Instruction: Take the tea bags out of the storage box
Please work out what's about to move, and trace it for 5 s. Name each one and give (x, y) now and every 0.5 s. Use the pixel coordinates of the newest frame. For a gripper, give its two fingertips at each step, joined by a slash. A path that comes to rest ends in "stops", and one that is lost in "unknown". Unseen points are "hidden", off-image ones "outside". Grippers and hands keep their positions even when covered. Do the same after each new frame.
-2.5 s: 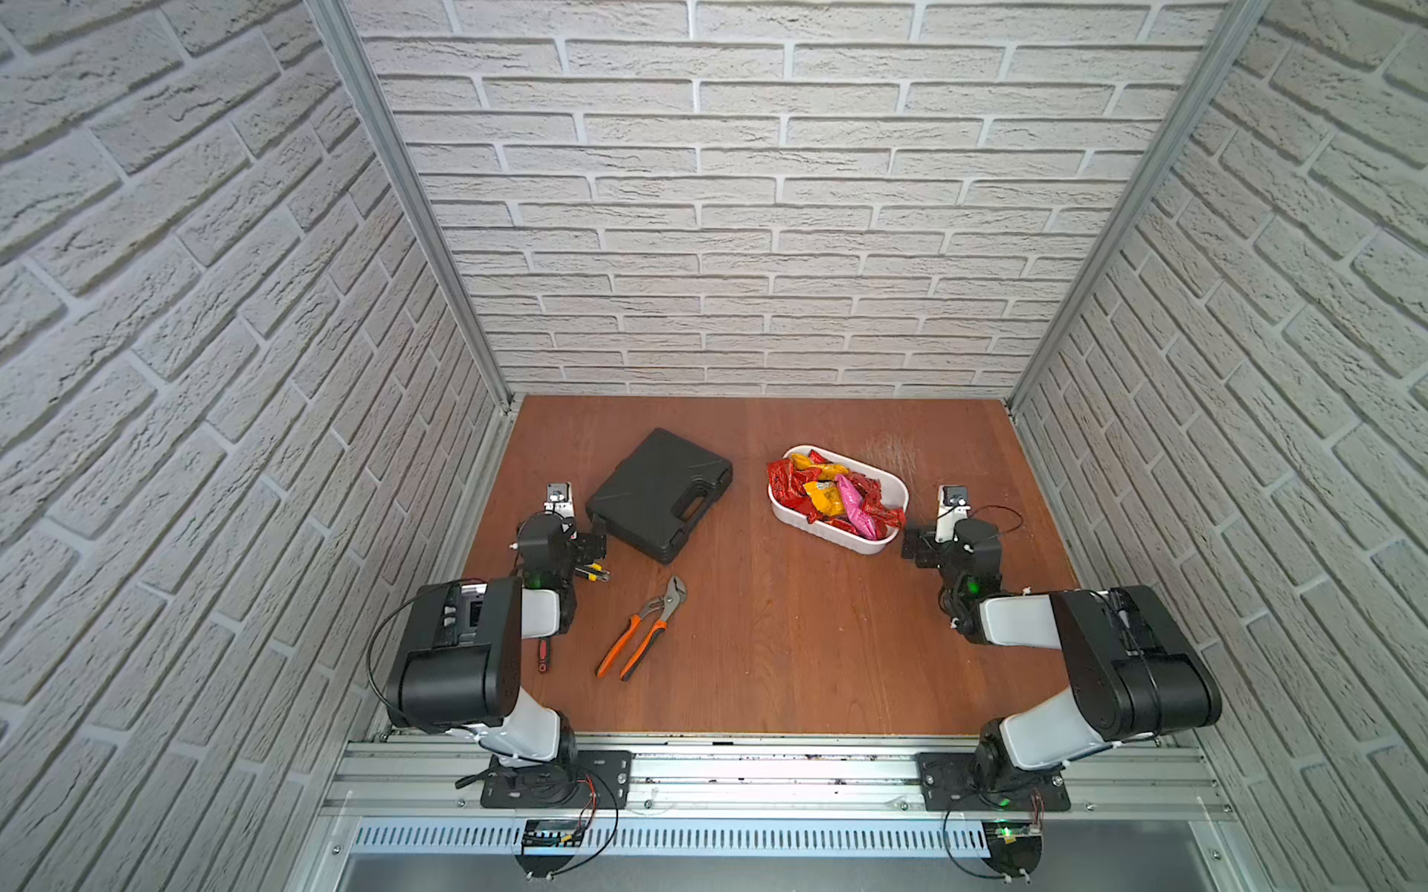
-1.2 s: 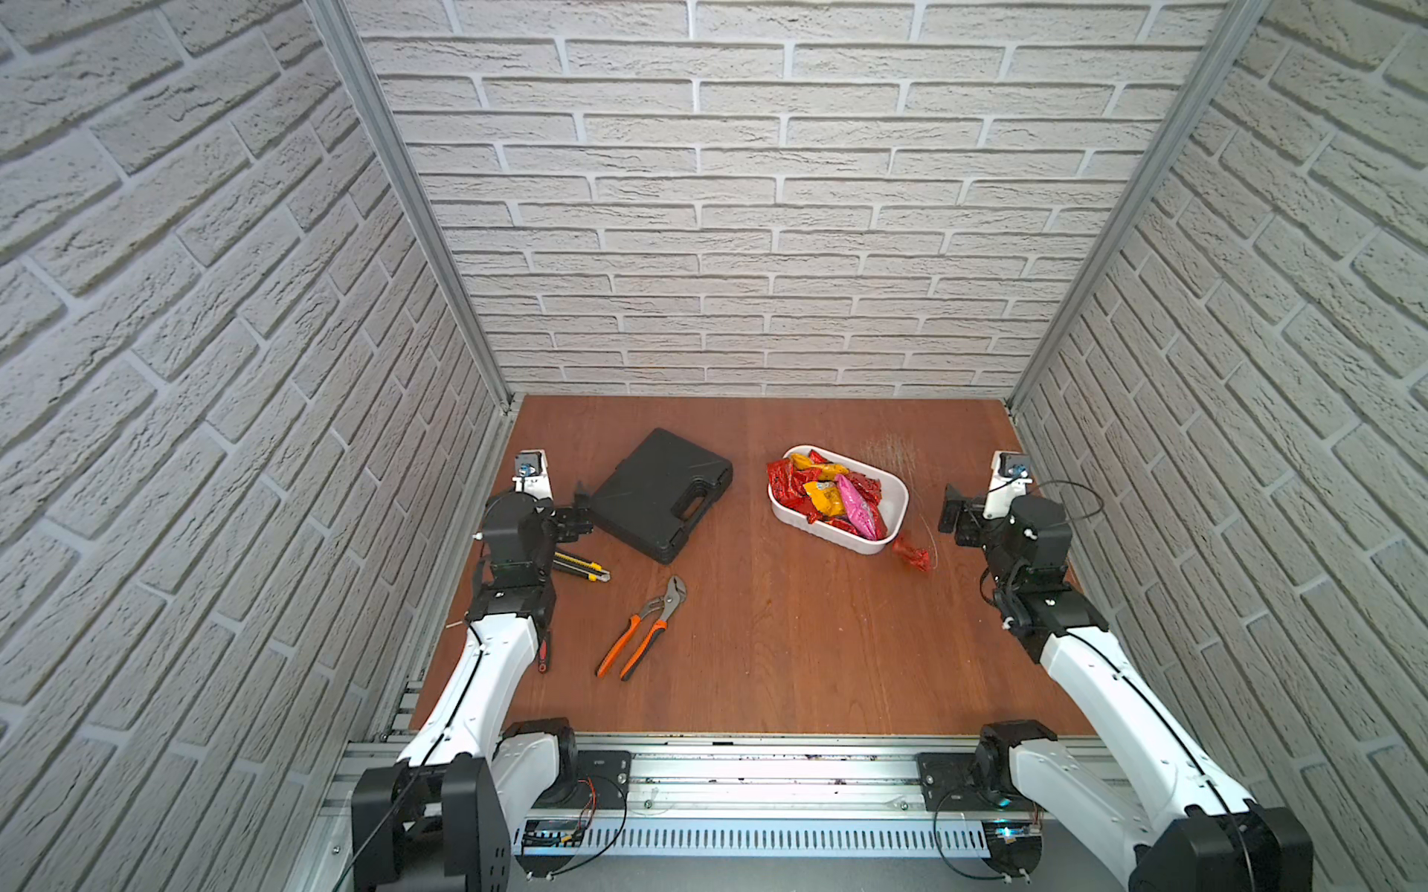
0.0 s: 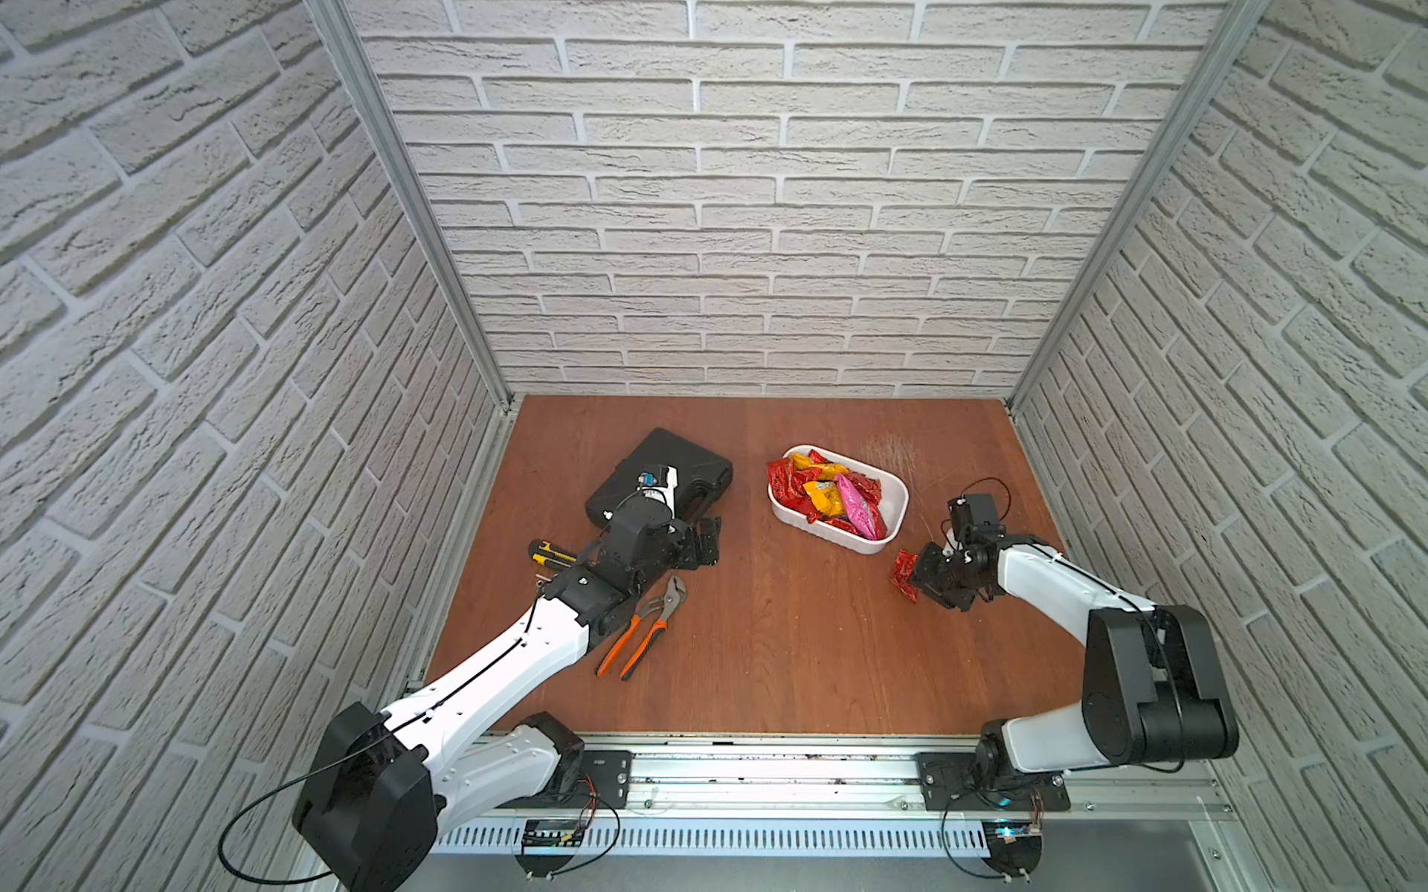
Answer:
small red tea bag: (906, 573) (912, 577) (832, 613) (787, 621) (755, 619) (723, 618) stops
robot's left gripper: (666, 521)/(718, 521) (653, 525)/(707, 520) (636, 563)/(685, 539) (618, 594)/(663, 563) (615, 600)/(660, 570) (702, 524)/(749, 517) (772, 506)/(810, 494) (796, 505)/(819, 494) (811, 495)/(819, 491) (816, 491)/(816, 491) (813, 482)/(813, 482)
robot's right gripper: (909, 581)/(923, 592) (916, 584)/(917, 585) (852, 627)/(853, 628) (734, 624)/(735, 624) (711, 614)/(737, 611) (830, 505)/(858, 503) (882, 526)/(909, 526) (884, 537)/(911, 539) stops

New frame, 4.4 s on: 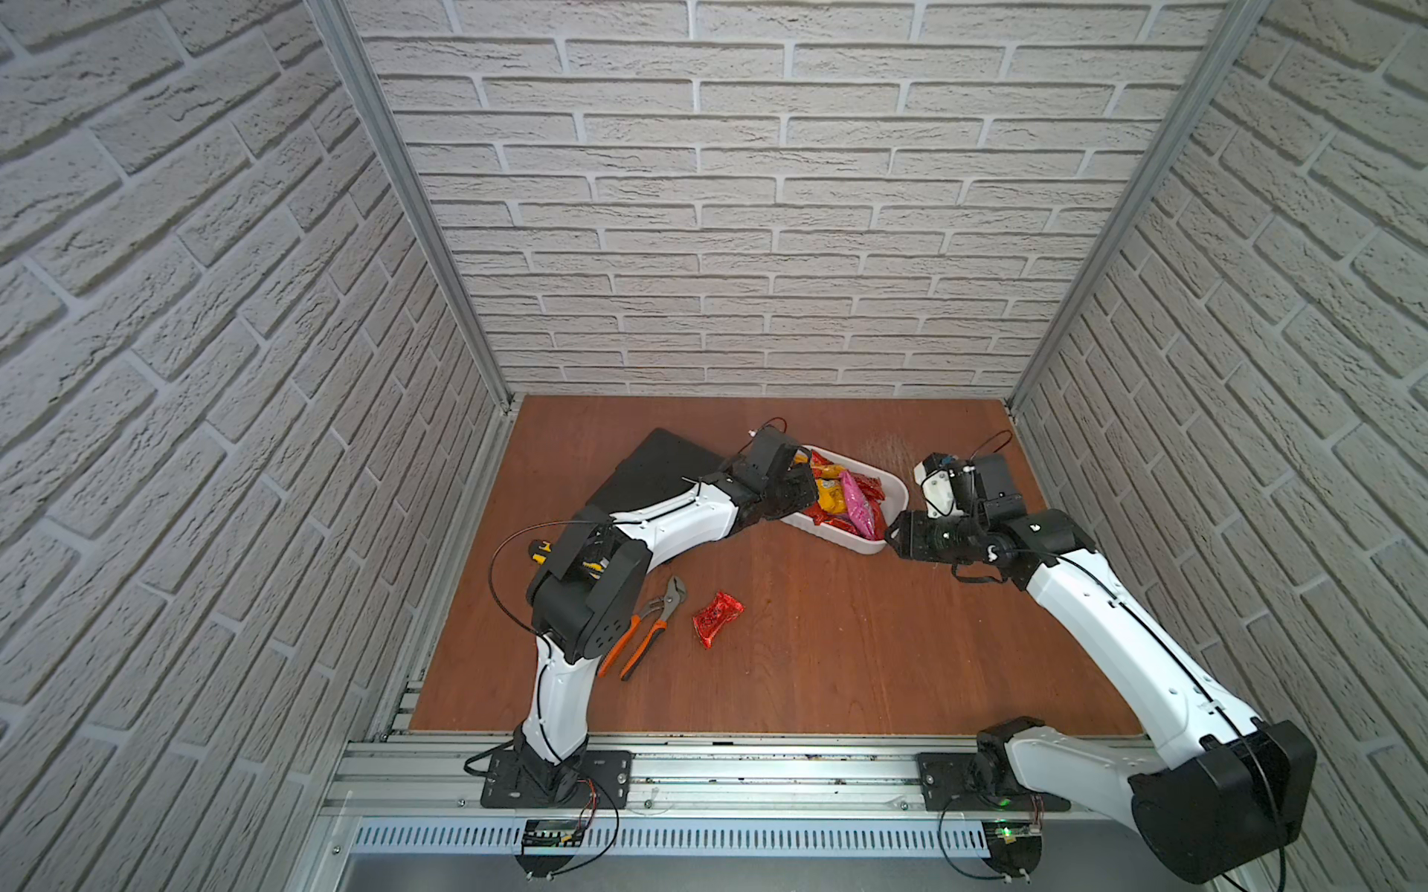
yellow tea bag: (826, 497) (820, 487) (817, 473) (808, 458) (798, 461) (793, 466) (790, 480) (809, 604) (773, 629) (759, 629) (759, 629)
robot's left gripper: (816, 492)/(816, 491) (812, 485)/(813, 485) (814, 463)/(814, 463) (798, 436)/(798, 436) (785, 447)/(785, 446) (776, 454)/(776, 453) (737, 479)/(758, 436) (652, 477)/(698, 456) (629, 499)/(677, 491) (618, 504)/(667, 494) (678, 506)/(719, 499)
robot's right gripper: (887, 535)/(911, 538) (888, 535)/(911, 538) (884, 515)/(907, 515) (856, 502)/(881, 483) (790, 501)/(814, 471) (783, 478)/(797, 460) (789, 481)/(790, 479) (817, 610)/(819, 610) (774, 628)/(775, 629) (759, 605)/(787, 610) (830, 523)/(864, 518)

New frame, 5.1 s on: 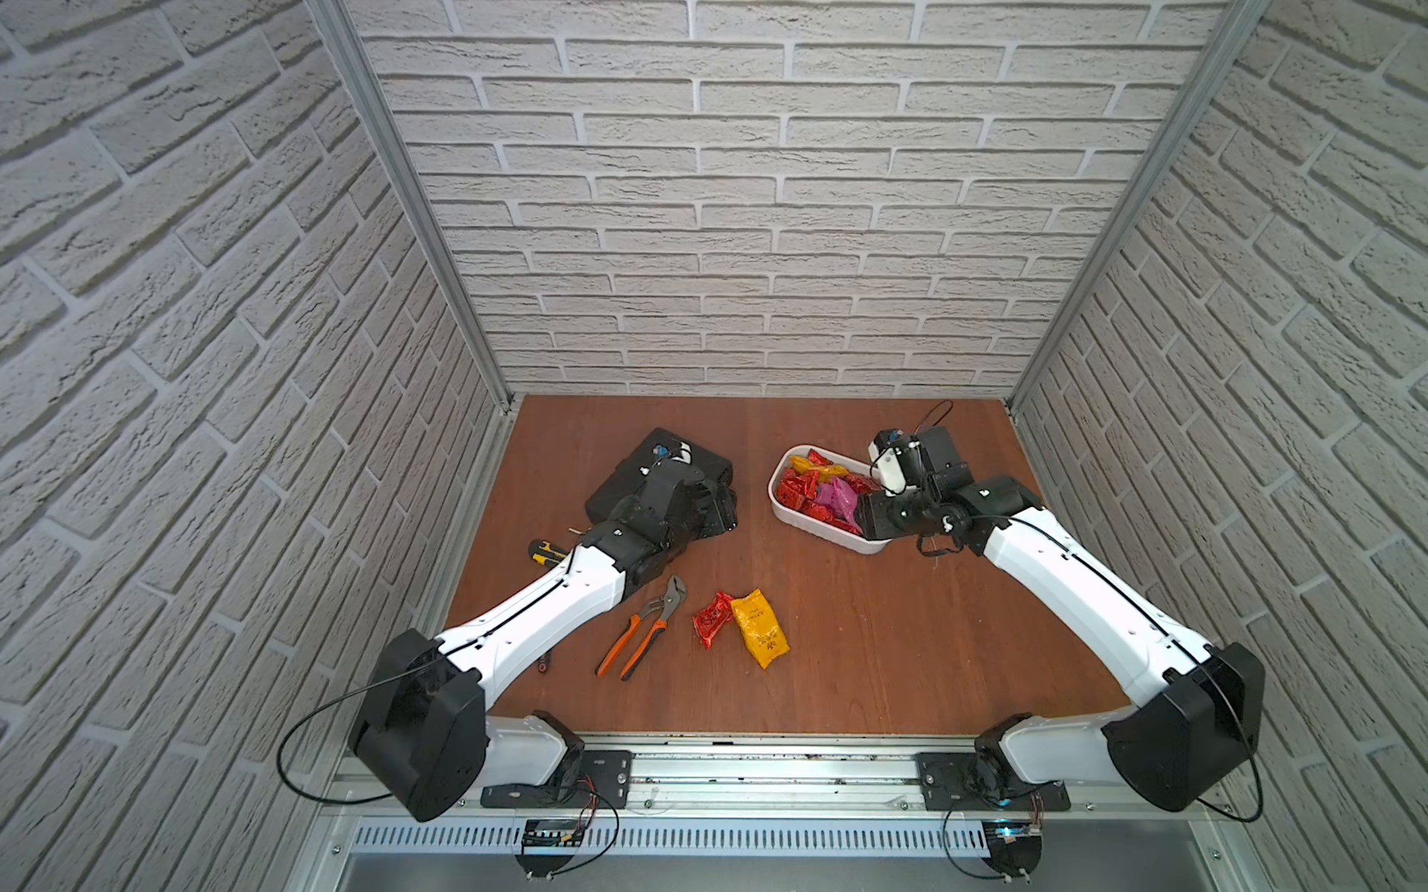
pink tea bag: (852, 508) (854, 511) (855, 514) (858, 514) (862, 515) (830, 589) (799, 619) stops
robot's left gripper: (697, 509)/(735, 498) (724, 518)/(755, 497) (721, 516)/(750, 494) (722, 513)/(751, 491) (721, 492)/(752, 472) (711, 486)/(745, 471) (697, 504)/(730, 489) (700, 507)/(735, 493) (736, 482)/(775, 483) (758, 476)/(794, 487) (768, 466)/(806, 454)
robot's right gripper: (854, 517)/(887, 512) (837, 490)/(867, 480) (831, 496)/(853, 487) (841, 490)/(843, 489) (855, 464)/(856, 464) (827, 574)/(829, 574) (801, 597)/(803, 597) (795, 602)/(815, 604) (841, 532)/(870, 529) (885, 509)/(916, 507) (886, 521)/(915, 519)

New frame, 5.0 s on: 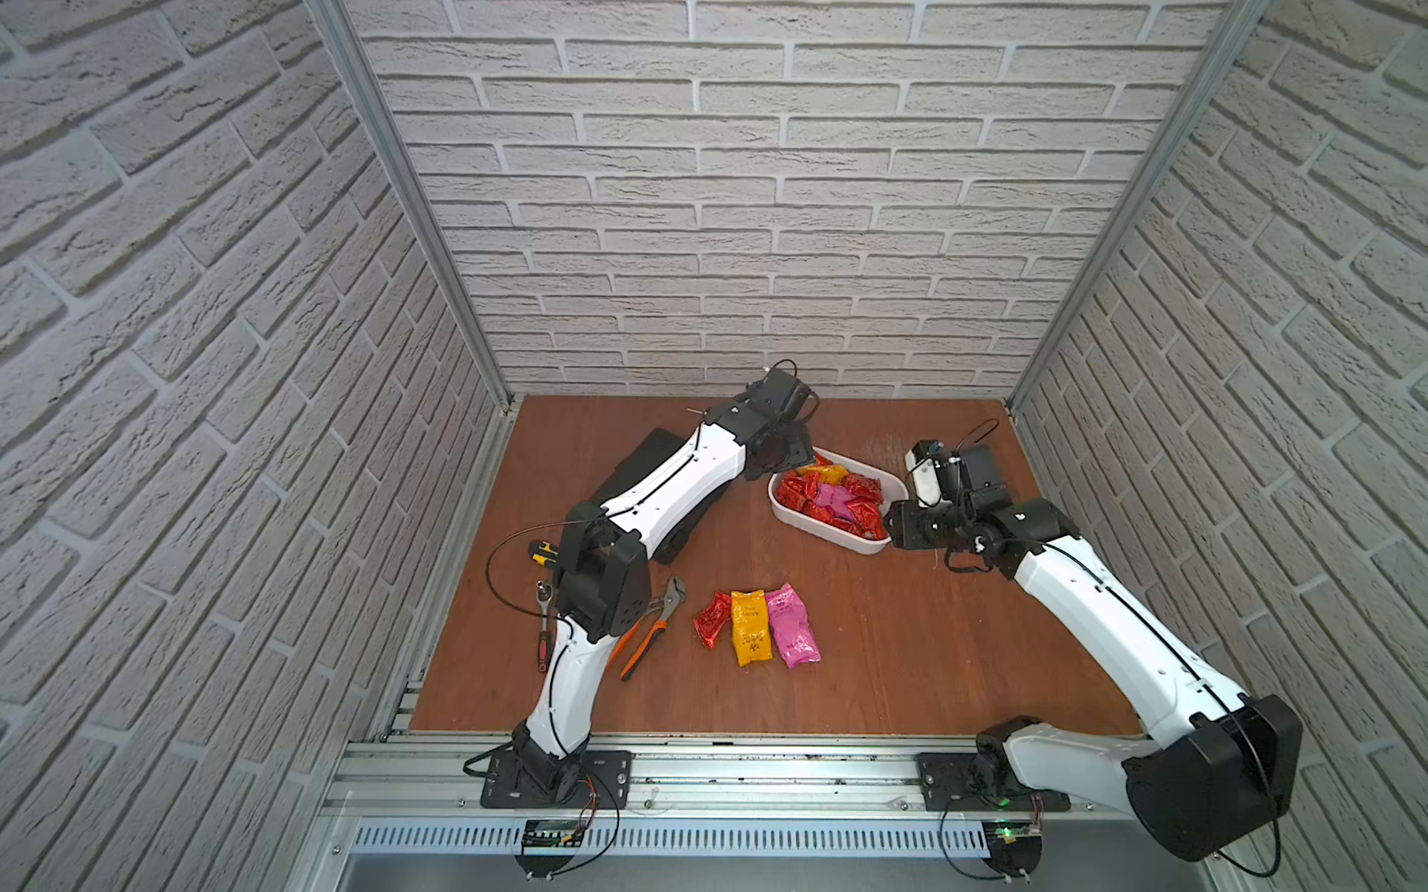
flat red tea bag: (794, 488) (794, 488) hidden hidden (799, 493) (797, 491) (799, 491) (797, 492) (799, 494) (820, 544) (845, 617)
robot's left gripper: (768, 466)/(806, 453) (778, 497)/(807, 481) (790, 496)/(802, 489) (798, 498)/(798, 497) (797, 481)/(798, 481) (799, 465)/(799, 465) (791, 475)/(791, 474) (786, 472)/(787, 471) (765, 476)/(784, 450) (692, 450)/(724, 435) (700, 476)/(734, 471)
robot's right gripper: (886, 521)/(916, 520) (893, 518)/(923, 518) (897, 517)/(926, 517) (902, 516)/(931, 517) (901, 518)/(931, 519) (853, 531)/(878, 518) (790, 519)/(817, 488) (780, 494)/(794, 477) (789, 497)/(791, 495) (840, 576)/(843, 575) (851, 641)/(855, 642)

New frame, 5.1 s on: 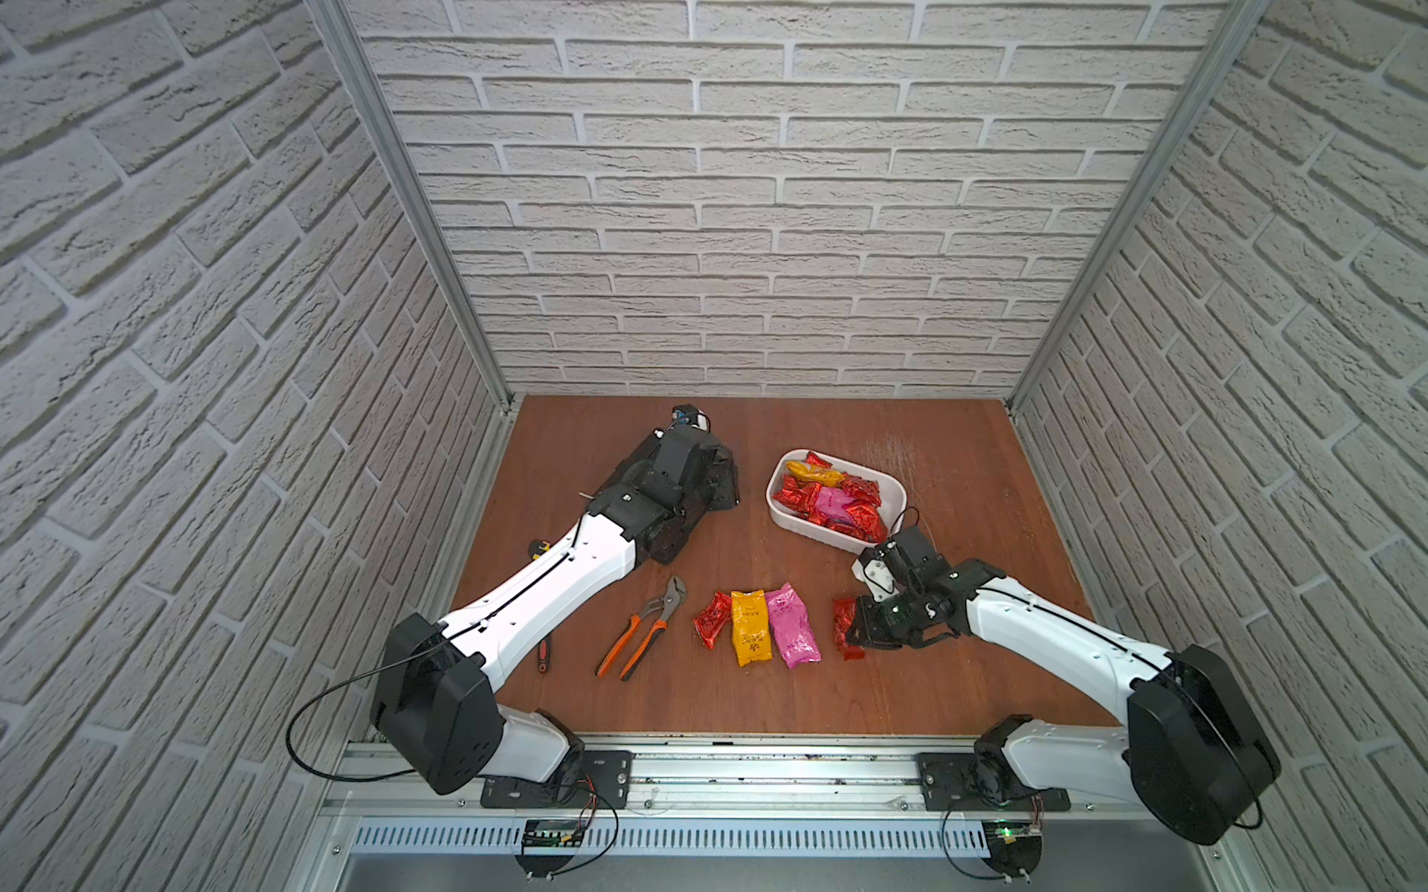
robot's left gripper: (701, 476)/(735, 472) (704, 479)/(744, 478) (742, 481)/(782, 493) (776, 485)/(811, 501) (777, 466)/(795, 495) (786, 481)/(793, 507) (793, 477)/(798, 500) (801, 484)/(802, 490) (801, 490)/(802, 491) (799, 462)/(800, 462) (736, 514)/(737, 514)
robot's right gripper: (847, 641)/(851, 641) (837, 639)/(856, 641) (871, 570)/(901, 569) (905, 525)/(938, 525) (908, 526)/(940, 527) (909, 528)/(941, 529) (910, 531)/(941, 531) (918, 534)/(949, 535) (924, 537)/(955, 538) (926, 539)/(957, 540) (901, 548)/(929, 550)

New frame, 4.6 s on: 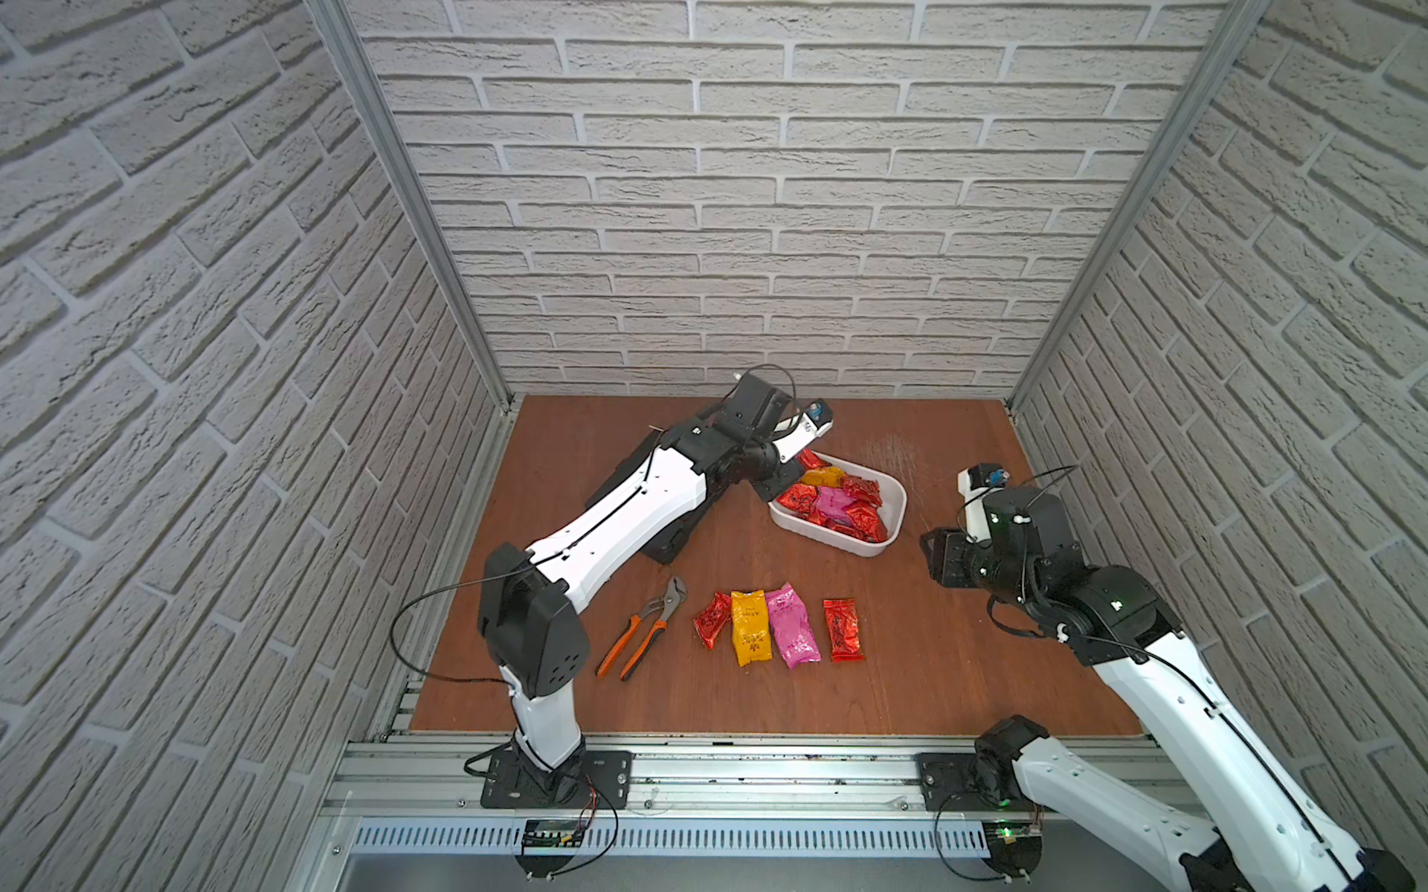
robot's left gripper: (789, 465)/(790, 465) (733, 528)/(734, 527) (727, 551)/(728, 551) (722, 559)/(731, 558) (706, 516)/(726, 510) (633, 483)/(652, 472) (623, 481)/(643, 469) (616, 475)/(635, 463) stops
robot's right gripper: (923, 539)/(953, 540) (896, 549)/(924, 551) (890, 556)/(916, 559) (888, 559)/(914, 562) (878, 546)/(905, 545) (832, 487)/(858, 471) (802, 474)/(821, 456) (803, 480)/(818, 463) (810, 474)/(812, 471) (813, 456)/(814, 455) (814, 456)/(816, 455)

